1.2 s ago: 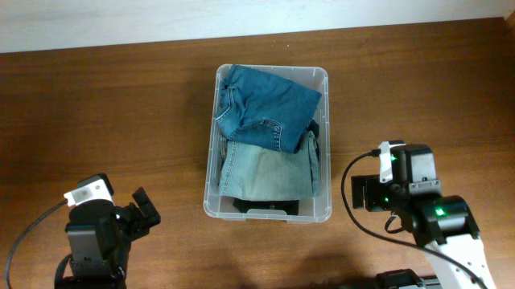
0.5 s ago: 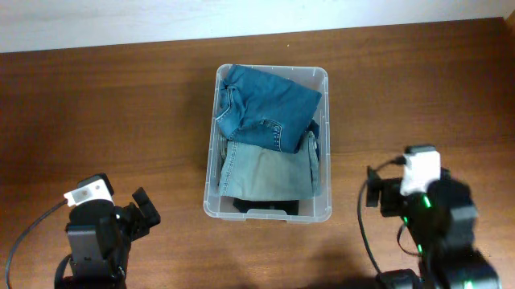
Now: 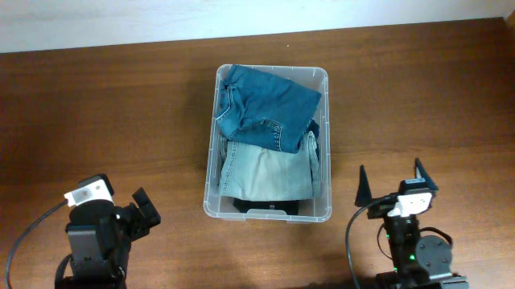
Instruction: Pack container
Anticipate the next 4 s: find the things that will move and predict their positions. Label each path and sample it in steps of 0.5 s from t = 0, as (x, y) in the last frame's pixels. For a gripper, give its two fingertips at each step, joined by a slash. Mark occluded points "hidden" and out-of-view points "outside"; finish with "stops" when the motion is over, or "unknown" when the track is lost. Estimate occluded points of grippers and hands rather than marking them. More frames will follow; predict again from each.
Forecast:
left gripper: (142, 188)/(98, 178) (142, 188)/(98, 178) (142, 188)/(98, 178) (140, 197)/(93, 187) (146, 186)/(95, 196) (152, 184)/(103, 194) (159, 185)/(110, 192) stops
right gripper: (362, 165)/(418, 157) (349, 172)/(399, 162) stops

